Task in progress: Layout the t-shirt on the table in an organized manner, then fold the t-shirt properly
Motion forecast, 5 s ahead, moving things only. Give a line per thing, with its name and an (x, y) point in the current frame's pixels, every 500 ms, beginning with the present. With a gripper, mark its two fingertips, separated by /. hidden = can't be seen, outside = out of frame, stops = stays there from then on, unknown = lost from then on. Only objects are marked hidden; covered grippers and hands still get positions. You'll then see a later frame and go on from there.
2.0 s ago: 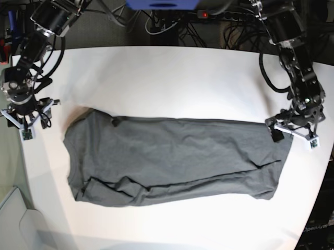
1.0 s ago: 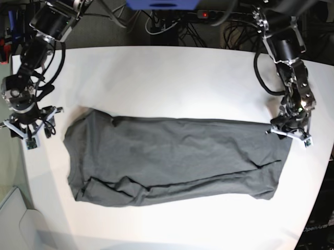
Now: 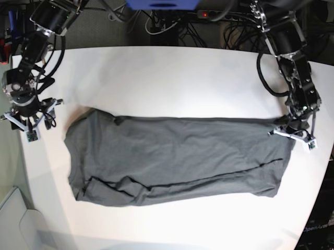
robot's right gripper: (50, 128)/(33, 132) (50, 126)/(33, 130) (49, 127)/(32, 131) (50, 124)/(32, 128) (51, 120)/(32, 125) (51, 120)/(32, 125) (51, 120)/(32, 125) (51, 120)/(33, 125) (58, 112)/(40, 117) (90, 117)/(73, 126) (104, 128)/(87, 138)

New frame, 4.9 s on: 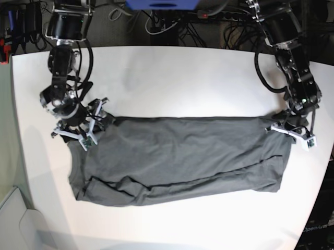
grey t-shirt: (172, 156) (169, 152) (167, 149) (165, 145) (162, 139) (161, 138) (161, 138) (161, 138) (161, 139) (161, 137) (156, 127)
robot's left gripper: (287, 134)/(286, 134) (287, 134)/(286, 134) (289, 134)/(288, 134) (300, 134)/(299, 134) (301, 125)/(300, 125) (301, 122)/(295, 125) (310, 121)/(289, 128) (308, 105)/(288, 111) (311, 105)/(289, 110) (308, 98)/(286, 103) (307, 94)/(285, 98)
robot's right gripper: (103, 127)/(86, 137) (107, 130)/(92, 139) (97, 129)/(96, 130) (53, 132)/(52, 132) (51, 136)/(50, 136) (68, 148)/(65, 149) (83, 121)/(62, 127) (104, 113)/(84, 120) (118, 107)/(99, 113) (108, 105)/(106, 106) (78, 79)/(76, 80)

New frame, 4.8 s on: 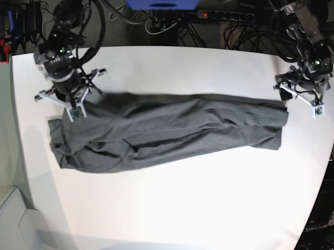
grey t-shirt: (158, 131) (153, 121) (152, 119) (153, 119) (156, 115) (157, 115) (157, 115) (157, 115) (156, 116) (156, 118) (156, 121)
robot's left gripper: (307, 93)/(285, 98) (310, 107)/(287, 112) (287, 133)/(258, 139) (284, 100)/(257, 109) (281, 90)/(269, 93) (303, 103)/(277, 117) (282, 103)/(266, 114) (280, 105)/(265, 115) (275, 110)/(267, 116) (278, 124)/(276, 125) (277, 152)/(275, 153)
robot's right gripper: (81, 104)/(79, 105) (97, 67)/(96, 68) (98, 70)/(97, 71) (96, 76)/(95, 77) (100, 80)/(98, 81) (100, 80)/(98, 81) (100, 81)/(98, 82) (100, 81)/(98, 82) (100, 82)/(98, 83) (100, 84)/(98, 85) (100, 85)/(99, 86)

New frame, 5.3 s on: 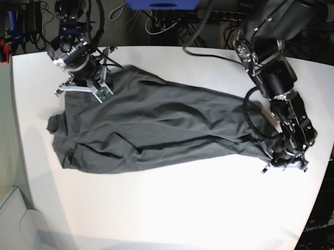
grey t-shirt: (156, 122) (156, 122) (157, 121) (158, 121) (159, 121) (164, 119) stops
robot's left gripper: (273, 157)/(272, 159) (272, 139)/(270, 141) (276, 129)/(265, 140) (289, 128)/(268, 148) (285, 110)/(265, 130) (304, 75)/(283, 96) (302, 111)/(279, 131) (288, 109)/(268, 128) (279, 115)/(258, 133) (286, 116)/(264, 135) (278, 118)/(257, 137)
robot's right gripper: (100, 85)/(99, 86) (100, 85)/(99, 86) (100, 85)/(99, 86) (100, 85)/(99, 86) (100, 85)/(99, 86) (100, 85)/(99, 86) (108, 85)/(107, 86) (106, 85)/(105, 86) (106, 90)/(105, 91) stops

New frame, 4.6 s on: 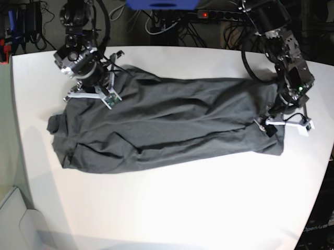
robot's left gripper: (286, 115)/(265, 134) (279, 117)/(258, 136) (278, 112)/(257, 130) (279, 120)/(258, 139) (278, 121)/(258, 140) (280, 122)/(260, 142) (278, 131)/(268, 139) (273, 135)/(273, 135) (279, 148)/(279, 149) (297, 176)/(296, 176) (292, 178)/(291, 181)

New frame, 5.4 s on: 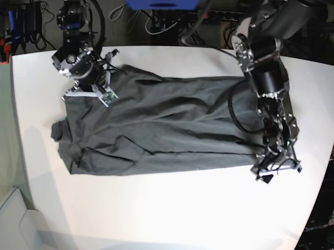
robot's left gripper: (276, 163)/(264, 180) (281, 119)/(268, 134) (271, 117)/(270, 117) (279, 113)/(278, 113) (284, 120)/(284, 120) (295, 116)/(283, 125) (286, 120)/(274, 130) (285, 106)/(273, 115) (283, 105)/(271, 114) (282, 95)/(271, 104) (285, 94)/(274, 103)
robot's right gripper: (104, 87)/(103, 88) (102, 101)/(101, 102) (84, 106)/(83, 107) (93, 64)/(88, 68) (68, 63)/(52, 72) (72, 113)/(54, 121) (132, 135)/(117, 147) (145, 137)/(131, 149) (145, 134)/(132, 146) (143, 138)/(130, 150) (148, 141)/(134, 153)

